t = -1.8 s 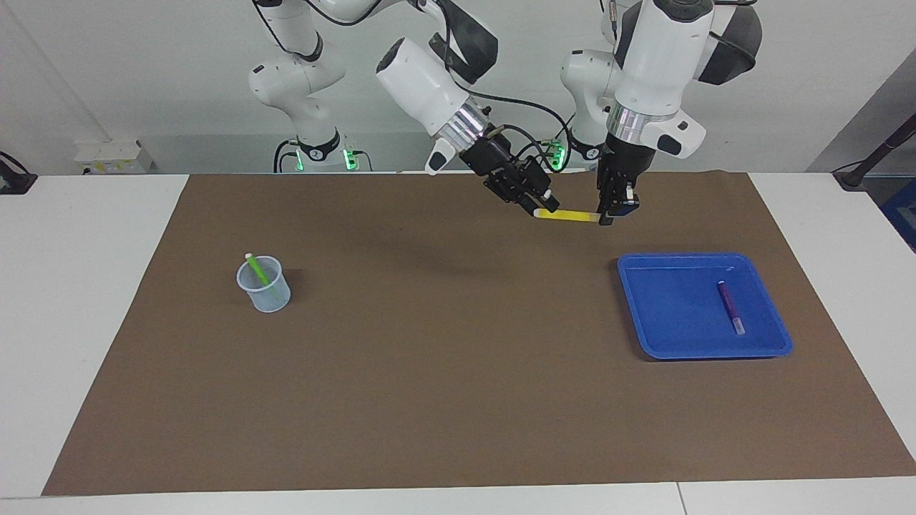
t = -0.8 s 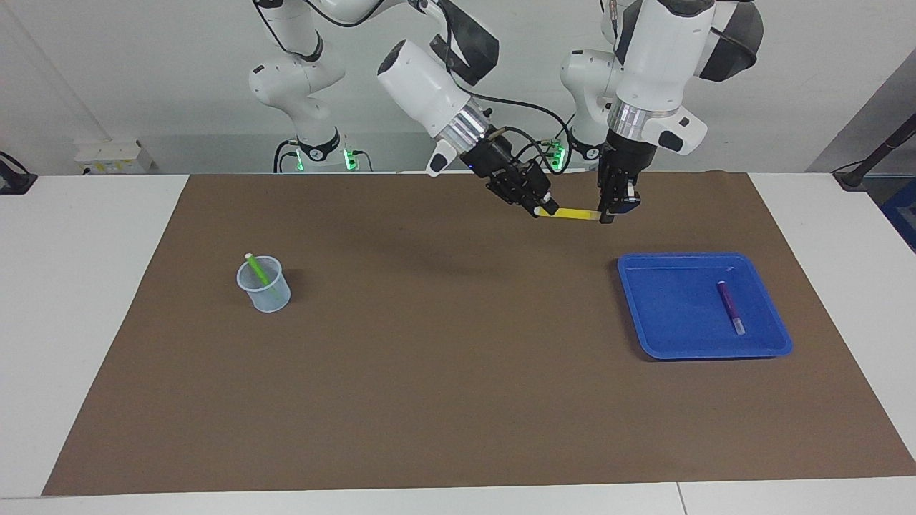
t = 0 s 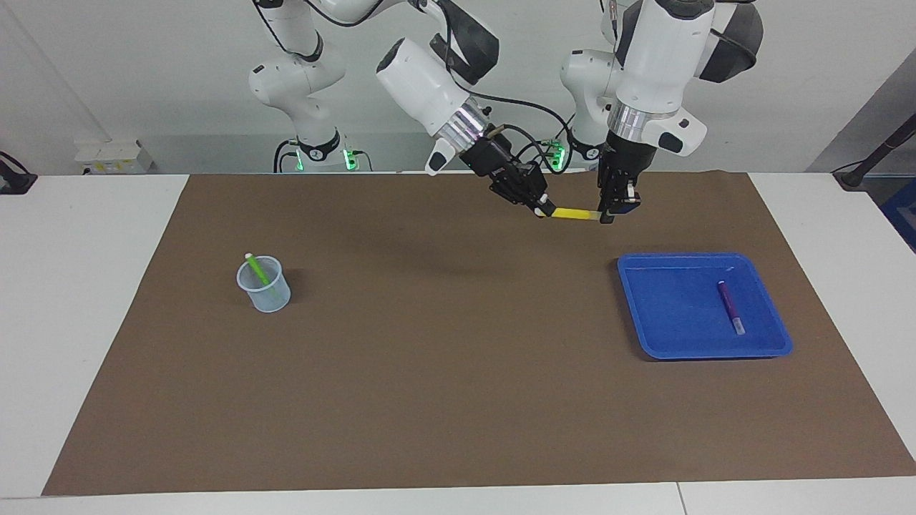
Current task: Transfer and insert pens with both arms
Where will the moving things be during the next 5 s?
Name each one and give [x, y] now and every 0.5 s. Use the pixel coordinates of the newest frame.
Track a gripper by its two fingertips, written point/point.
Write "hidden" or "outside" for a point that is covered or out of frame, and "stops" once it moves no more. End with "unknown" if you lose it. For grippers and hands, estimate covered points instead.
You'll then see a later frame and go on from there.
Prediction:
yellow pen: [572, 215] [572, 216] [572, 216] [572, 215] [572, 215] [577, 215] [582, 216] [584, 217] [584, 217] [585, 220] [589, 223]
robot's left gripper: [607, 221]/[604, 216] [607, 221]/[604, 215] [607, 220]/[605, 214] [607, 219]/[604, 213] [606, 218]/[602, 212] [606, 218]/[603, 212] [615, 220]/[612, 215] [616, 220]/[613, 215] [616, 220]/[612, 215] [610, 220]/[604, 211] [601, 217]/[591, 201]
robot's right gripper: [546, 215]/[553, 213] [546, 218]/[552, 217] [546, 218]/[551, 217] [546, 218]/[551, 217] [545, 219]/[551, 217] [547, 217]/[553, 216] [558, 222]/[564, 220] [559, 223]/[565, 221] [559, 223]/[565, 222] [561, 224]/[567, 222] [568, 227]/[574, 226]

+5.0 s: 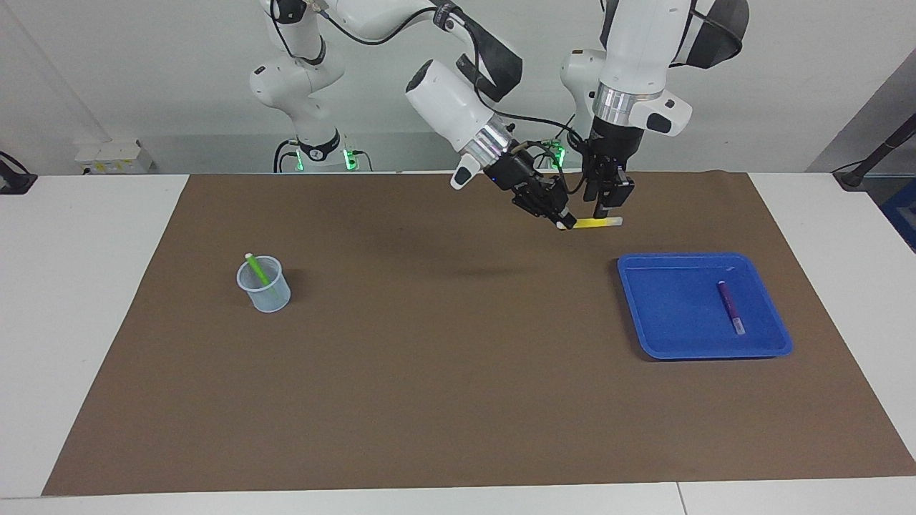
yellow pen: [590, 223] [564, 233] [516, 238] [432, 239] [335, 238] [282, 259] [271, 275] [266, 279] stops
robot's left gripper: [601, 217]/[591, 201] [606, 218]/[591, 196] [639, 220]/[626, 198] [677, 224]/[672, 202] [727, 222]/[734, 205] [742, 217]/[762, 207] [739, 224]/[764, 218] [743, 246]/[766, 241] [746, 268]/[770, 263] [744, 284]/[767, 281] [744, 303]/[768, 299]
robot's right gripper: [568, 227]/[574, 226] [547, 239]/[554, 238] [504, 246]/[512, 244] [421, 246]/[430, 243] [328, 245]/[337, 242] [283, 267]/[292, 262] [281, 281]/[289, 277] [273, 280]/[281, 276] [251, 279]/[281, 264] [266, 263]/[308, 241] [330, 247]/[373, 229]

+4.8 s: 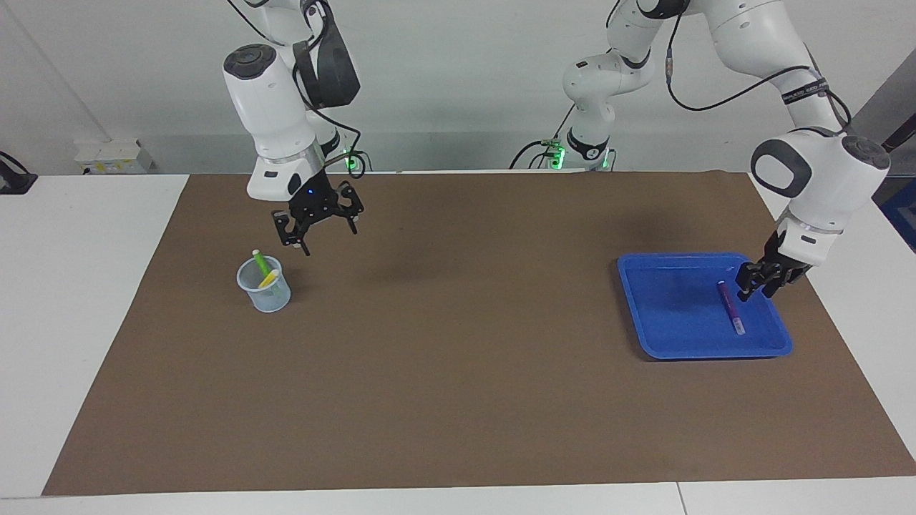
purple pen: [730, 308] [730, 308] [730, 308] [730, 308] [730, 308] [732, 308] [733, 306] [736, 302] [740, 291] [736, 274] [733, 253]
robot's left gripper: [745, 298]/[768, 294] [744, 313]/[767, 310] [740, 321]/[763, 318] [736, 328]/[759, 325] [733, 328]/[755, 325] [738, 327]/[750, 326] [740, 327]/[747, 326] [745, 323]/[752, 323] [750, 313]/[756, 311] [751, 295]/[755, 292] [756, 272]/[758, 268]
robot's right gripper: [309, 253]/[352, 233] [374, 231]/[416, 221] [435, 213]/[470, 209] [450, 219]/[482, 217] [450, 220]/[482, 219] [451, 219]/[482, 220] [454, 217]/[486, 217] stops

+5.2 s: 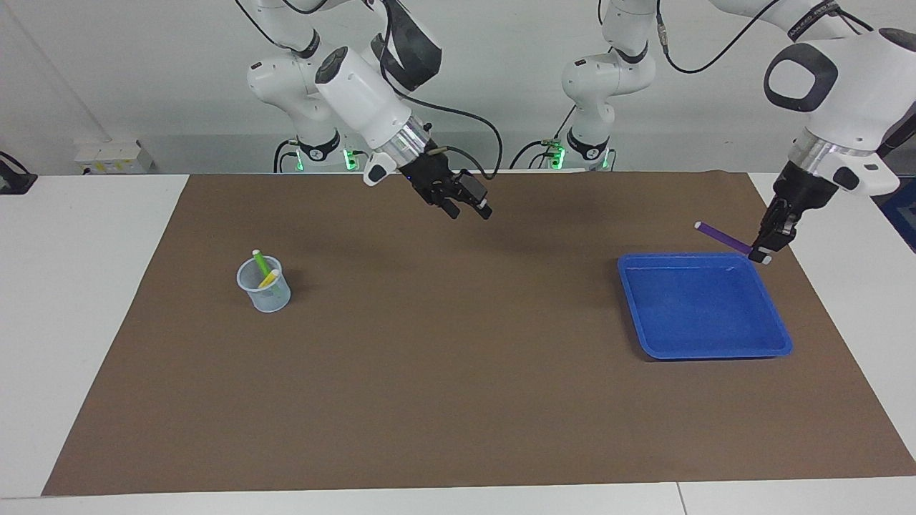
purple pen: [733, 243] [717, 229] [677, 226] [632, 221] [599, 213] stops
robot's left gripper: [758, 259]/[758, 254] [744, 241]/[741, 236] [703, 236]/[699, 231] [658, 231]/[654, 226] [627, 221]/[623, 215] [624, 220]/[621, 214] stops
robot's right gripper: [459, 216]/[488, 216] [459, 218]/[488, 218] [460, 217]/[489, 217] [470, 208]/[496, 207] [486, 203]/[511, 199] [498, 204]/[523, 197] [530, 206]/[557, 198] [547, 200]/[574, 191] [555, 202]/[580, 194] [552, 214]/[573, 207] [556, 212]/[575, 206]

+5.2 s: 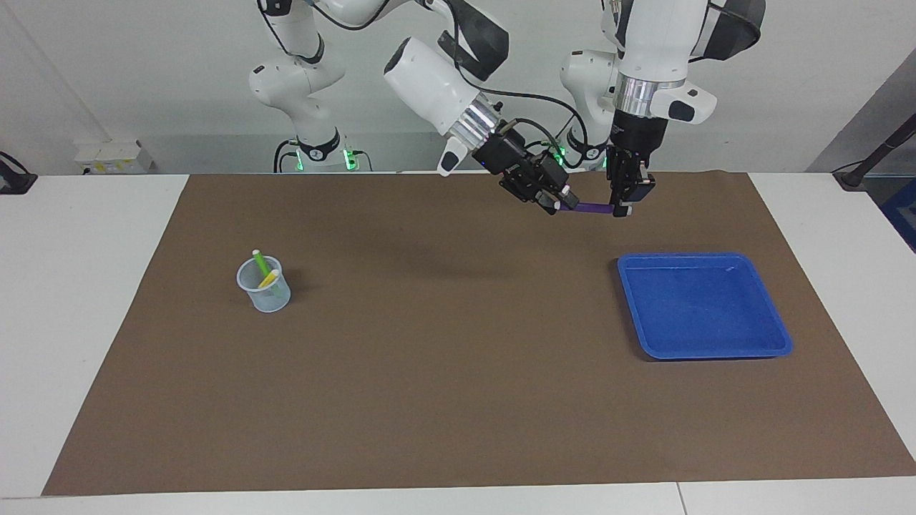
purple pen: [593, 209] [593, 209] [593, 209] [593, 209] [593, 209] [593, 209] [591, 211] [587, 214] [528, 224] [455, 232] [345, 232]
robot's left gripper: [621, 215]/[617, 210] [621, 215]/[617, 210] [622, 215]/[618, 210] [622, 215]/[618, 210] [622, 215]/[618, 210] [622, 214]/[618, 210] [626, 216]/[615, 201] [629, 216]/[613, 196] [629, 217]/[622, 197] [646, 216]/[655, 198] [693, 209]/[713, 197]
robot's right gripper: [557, 211]/[576, 206] [562, 213]/[572, 210] [563, 214]/[569, 213] [563, 215]/[569, 213] [563, 215]/[569, 213] [563, 215]/[569, 213] [563, 215]/[568, 214] [560, 220]/[565, 218] [517, 238]/[524, 236] [450, 241]/[458, 239] [343, 245]/[352, 241]

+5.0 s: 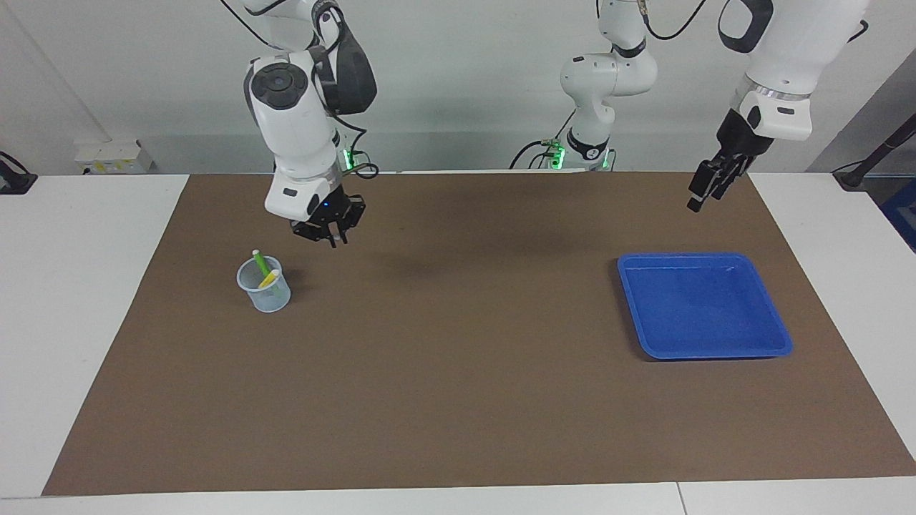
purple pen: [335, 232] [270, 250] [261, 270] [263, 283] stops
robot's left gripper: [697, 207]/[717, 196] [716, 193]/[753, 185] [717, 191]/[757, 186] [715, 192]/[755, 186] [706, 192]/[748, 187] [689, 193]/[733, 190] [687, 199]/[732, 196] [694, 204]/[740, 200] [712, 194]/[759, 189] [706, 197]/[754, 193] [704, 199]/[752, 195]
robot's right gripper: [332, 245]/[340, 242] [270, 257]/[279, 252] [254, 280]/[262, 275] [256, 283]/[275, 271] [244, 271]/[284, 247] [238, 212]/[286, 196] [243, 204]/[293, 193] [229, 216]/[282, 207] stops

